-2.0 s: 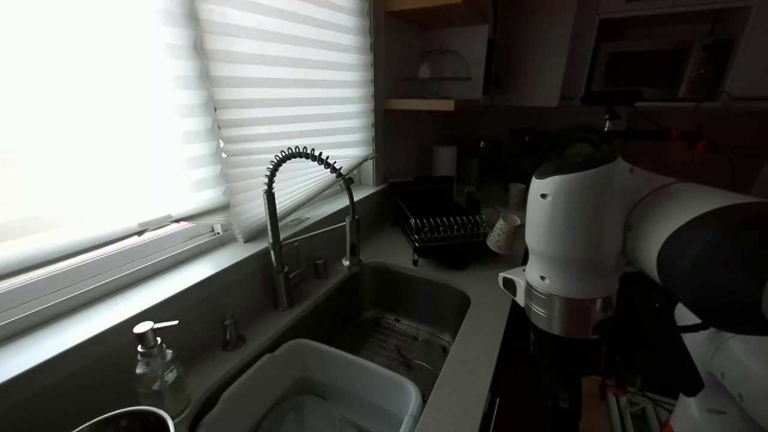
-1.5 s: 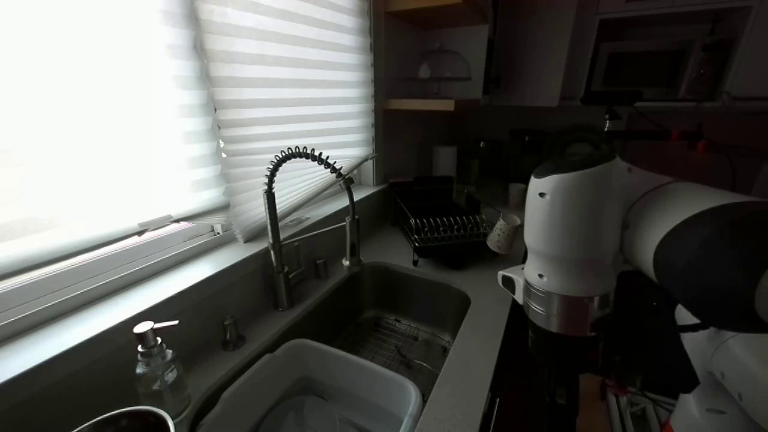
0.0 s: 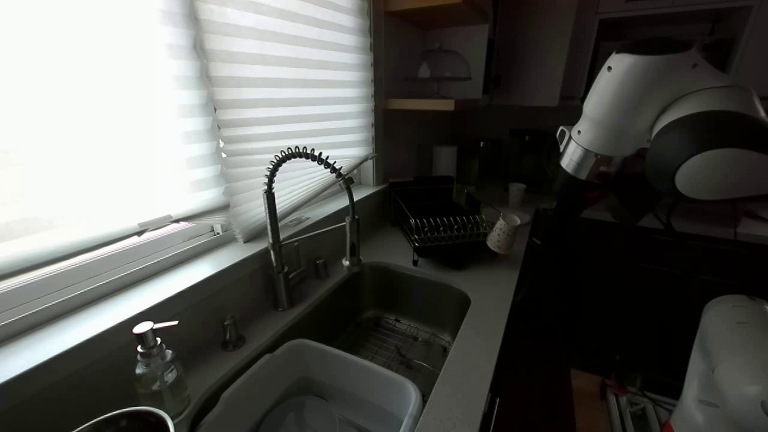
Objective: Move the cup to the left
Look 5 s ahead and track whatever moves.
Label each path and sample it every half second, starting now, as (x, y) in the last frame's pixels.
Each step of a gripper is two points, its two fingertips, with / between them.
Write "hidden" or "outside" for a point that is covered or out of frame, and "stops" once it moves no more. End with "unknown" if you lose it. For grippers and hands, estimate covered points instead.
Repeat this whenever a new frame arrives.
gripper: (561, 227)/(535, 247) (548, 204)/(522, 222) (532, 207)/(507, 218) (536, 209)/(512, 217) (538, 207)/(513, 215) (537, 213)/(512, 219) (532, 216)/(508, 223) (526, 219)/(503, 224) (521, 220)/(499, 225) (516, 222)/(500, 226) (515, 215)/(499, 218)

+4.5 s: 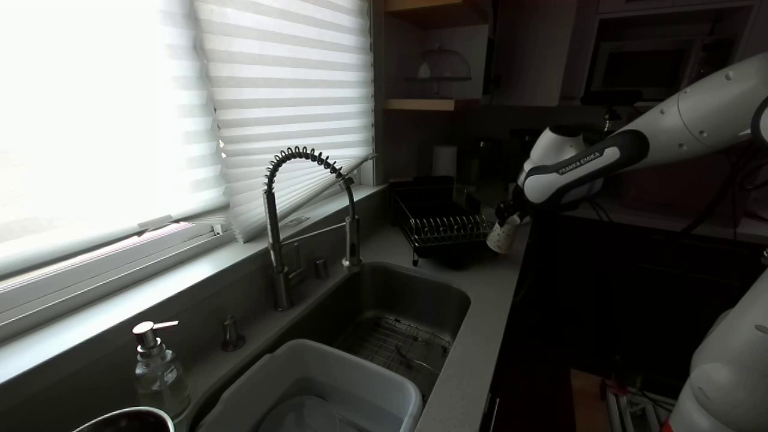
patterned paper cup: (504, 233) (504, 228) (505, 214) (489, 206) (474, 199) (469, 206) (466, 215) (469, 216) (468, 219) (467, 224) (463, 233)
gripper: (516, 222)/(500, 226) (515, 216)/(499, 219) (513, 201)/(497, 205) (504, 181)/(488, 185) (482, 180)/(467, 184) (477, 197)/(463, 202) (473, 199)/(459, 204) (477, 200)/(463, 206) (475, 203)/(462, 208) (475, 208)/(462, 213) (475, 213)/(462, 219)

